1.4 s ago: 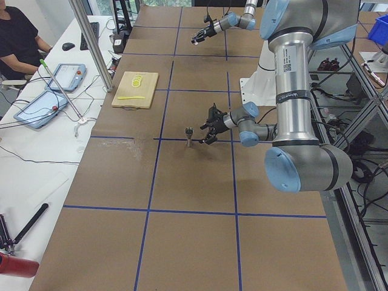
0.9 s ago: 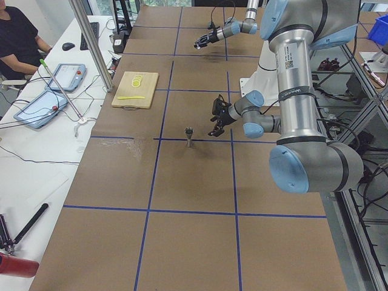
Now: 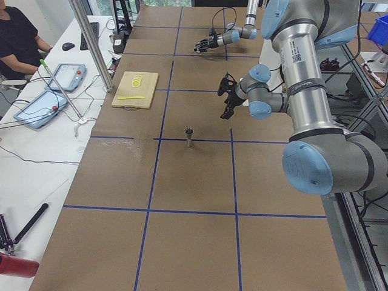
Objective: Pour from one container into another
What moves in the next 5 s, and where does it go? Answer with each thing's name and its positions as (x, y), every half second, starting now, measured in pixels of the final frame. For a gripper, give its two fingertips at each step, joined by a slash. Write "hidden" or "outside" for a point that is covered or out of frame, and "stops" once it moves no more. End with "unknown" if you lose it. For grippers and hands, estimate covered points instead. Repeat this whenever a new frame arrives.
robot's left gripper: (222, 118)/(225, 104) (221, 115)/(225, 102) (220, 115)/(224, 101) (220, 115)/(224, 101) (220, 113)/(224, 99) (220, 112)/(224, 98) (216, 110)/(221, 96) (207, 107)/(213, 94) (192, 104)/(200, 93) (178, 104)/(189, 96) (156, 132)/(170, 122)
robot's right gripper: (194, 51)/(195, 48) (195, 53)/(195, 50) (195, 54)/(195, 50) (195, 55)/(197, 48) (196, 54)/(197, 47) (199, 50)/(200, 44) (206, 48)/(205, 42) (214, 44)/(213, 39) (216, 39)/(216, 32) (213, 28)/(213, 22) (208, 13)/(206, 7)

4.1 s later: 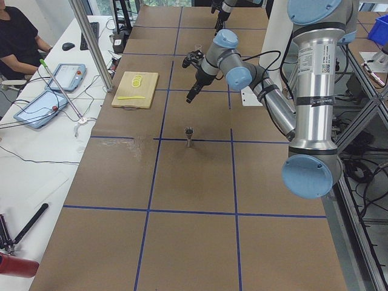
robot's left gripper: (188, 102)/(197, 92) (174, 108)/(186, 99) (150, 141)/(164, 130) (141, 177)/(156, 161) (149, 200)/(161, 181) (152, 208)/(162, 188) (152, 214)/(161, 193) (151, 214)/(157, 193) stops
robot's right gripper: (215, 37)/(216, 30) (212, 24)/(211, 18) (207, 10)/(205, 4) (203, 2)/outside (201, 1)/outside (200, 2)/outside (200, 2)/outside (199, 1)/outside (194, 4)/outside stops

